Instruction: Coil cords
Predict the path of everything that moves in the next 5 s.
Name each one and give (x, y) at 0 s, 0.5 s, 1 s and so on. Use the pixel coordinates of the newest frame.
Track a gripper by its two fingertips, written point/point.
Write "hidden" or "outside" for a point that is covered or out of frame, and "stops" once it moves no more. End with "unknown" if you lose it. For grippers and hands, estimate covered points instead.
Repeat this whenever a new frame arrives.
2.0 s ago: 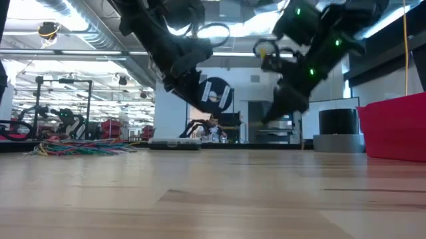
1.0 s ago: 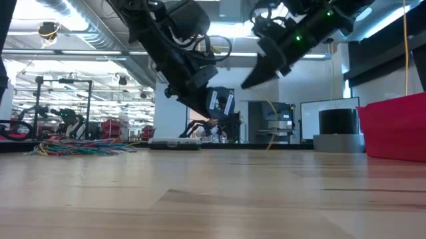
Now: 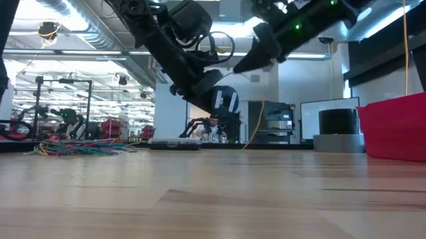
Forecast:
black wire spool: (222, 101) (225, 98) (227, 94) (232, 89) (232, 68) (227, 53) (228, 52) (229, 51) (229, 50) (213, 49) (211, 68)
yellow wire: (256, 103) (272, 96) (249, 97) (249, 108) (258, 118) (221, 109) (214, 121) (209, 127) (209, 127) (224, 120) (240, 90)
robot's left gripper: (214, 113)/(214, 113) (217, 110)/(217, 110) (220, 107)/(220, 107) (226, 102)/(226, 102) (226, 84)/(226, 84) (221, 72)/(221, 72) (220, 71)/(220, 71) (223, 68)/(223, 68) (223, 68)/(223, 68) (207, 67)/(207, 67) (202, 82)/(202, 82)
robot's right gripper: (234, 73)/(234, 73) (254, 75)/(254, 75) (235, 59)/(235, 59) (219, 77)/(219, 77) (238, 103)/(238, 103) (258, 105)/(258, 105) (231, 98)/(233, 99) (214, 121)/(217, 121) (210, 131)/(213, 130) (228, 127)/(229, 126) (248, 91)/(248, 91)

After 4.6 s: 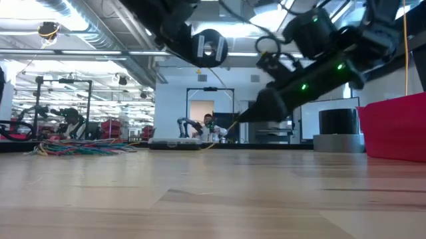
black wire spool: (209, 48) (211, 73) (233, 80) (237, 74) (238, 60) (241, 58) (241, 56) (249, 84) (256, 112) (260, 123) (269, 139)
yellow wire: (228, 118) (243, 83) (212, 73) (198, 78) (200, 88) (225, 110) (227, 106) (228, 125) (229, 144) (230, 152) (226, 153)
robot's left gripper: (202, 66)/(202, 66) (203, 87)/(203, 87) (225, 93)/(225, 93) (233, 87)/(233, 87) (239, 74)/(239, 74) (239, 69)/(239, 69) (236, 74)/(236, 74) (238, 97)/(238, 97) (255, 136)/(255, 136) (256, 148)/(256, 148) (242, 157)/(246, 152)
robot's right gripper: (237, 123)/(237, 123) (250, 80)/(250, 80) (233, 56)/(233, 57) (219, 65)/(219, 65) (220, 66)/(220, 66) (239, 89)/(239, 89) (255, 93)/(255, 93) (286, 100)/(288, 97) (286, 110)/(287, 108) stops

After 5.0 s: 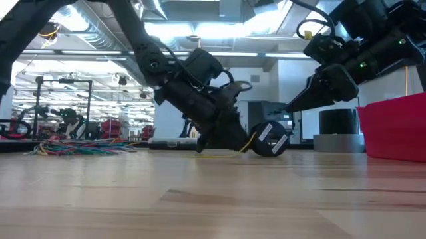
black wire spool: (269, 139) (269, 139) (269, 139) (269, 139) (268, 139) (262, 107) (242, 44) (240, 45) (238, 45) (234, 53) (234, 20)
yellow wire: (226, 153) (224, 154) (224, 154) (224, 154) (223, 154) (230, 137) (219, 86) (219, 89) (218, 91) (236, 47) (275, 33)
robot's left gripper: (242, 157)/(246, 152) (244, 99)/(247, 97) (254, 118)/(257, 117) (254, 127)/(257, 126) (256, 127)/(258, 126) (249, 102)/(249, 102) (230, 37)/(230, 37) (222, 41)/(222, 41) (224, 39)/(224, 39) (221, 45)/(221, 45) (221, 15)/(221, 15)
robot's right gripper: (286, 112)/(285, 110) (287, 113)/(286, 111) (286, 111)/(285, 110) (287, 113)/(286, 112) (287, 113)/(286, 112) (286, 111)/(285, 110) (247, 72)/(250, 73) (222, 84)/(228, 84) (217, 92)/(218, 91) (221, 46)/(221, 46) (282, 29)/(282, 29)

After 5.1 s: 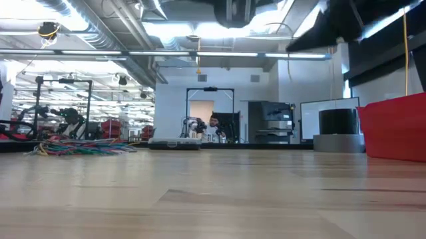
black wire spool: (234, 11) (231, 21) (227, 29) (222, 37) (214, 51) (199, 74) (184, 96) (199, 43) (203, 37) (211, 28) (216, 20)
yellow wire: (283, 33) (252, 50) (261, 60) (271, 70) (275, 72) (270, 61) (266, 50) (270, 113) (283, 136) stops
robot's left gripper: (219, 4)/(219, 4) (217, 15)/(217, 15) (201, 48)/(201, 48) outside (204, 50)/(204, 50) (180, 85)/(180, 85) (177, 85)/(177, 85) (187, 36)/(187, 36) (190, 30)/(190, 30) (199, 21)/(199, 21) (199, 19)/(199, 19)
robot's right gripper: (287, 49)/(287, 49) (253, 54)/(253, 54) outside (318, 102)/(318, 102) (272, 79)/(272, 79) (261, 10)/(261, 10) outside (341, 96)/(340, 96) (295, 36)/(294, 40) (235, 82)/(238, 83) (232, 86)/(232, 86)

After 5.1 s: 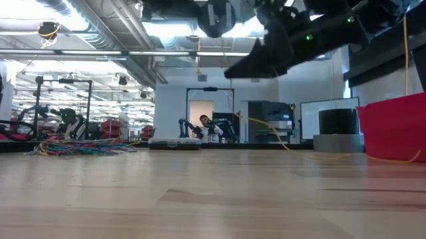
black wire spool: (216, 18) (220, 53) (215, 40) (223, 25) (205, 56) (205, 55) (203, 54) (185, 60) (187, 31) (199, 16) (203, 15)
yellow wire: (281, 135) (261, 110) (293, 93) (263, 116) (261, 97) (274, 90) (293, 86) (310, 100) (290, 130) (266, 145) (266, 145)
robot's left gripper: (202, 16)/(202, 16) (208, 48)/(208, 48) (202, 33)/(202, 33) (209, 22)/(209, 22) (192, 61)/(192, 61) (192, 10)/(192, 10) (190, 55)/(190, 55) (177, 44)/(177, 44) (172, 23)/(172, 23) (186, 9)/(186, 9) (191, 9)/(191, 9)
robot's right gripper: (227, 78)/(227, 78) (218, 10)/(218, 10) (301, 34)/(301, 34) (256, 56)/(256, 56) outside (313, 75)/(313, 75) outside (329, 13)/(328, 13) (318, 56)/(316, 59) (222, 54)/(226, 63) (177, 46)/(182, 58)

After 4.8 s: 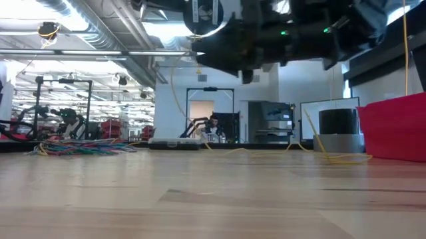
black wire spool: (203, 15) (204, 15) hidden (200, 13) (200, 26) (199, 47) (200, 5) (207, 31) (186, 59) (187, 40) (192, 23)
yellow wire: (266, 145) (266, 145) (266, 142) (278, 133) (282, 128) (280, 126) (303, 126) (290, 126) (294, 127) (297, 133) (283, 139)
robot's left gripper: (189, 9)/(189, 9) (191, 9)/(191, 9) (191, 12)/(191, 12) (181, 29)/(181, 29) outside (185, 42)/(185, 42) (182, 4)/(182, 4) (193, 29)/(193, 29) (171, 60)/(171, 60) (167, 37)/(167, 37) (181, 18)/(181, 18)
robot's right gripper: (193, 49)/(198, 60) (177, 62)/(180, 66) (164, 20)/(164, 21) outside (250, 50)/(250, 50) outside (298, 32)/(298, 32) (241, 11)/(241, 11) outside (355, 54)/(353, 56) (256, 64)/(258, 67)

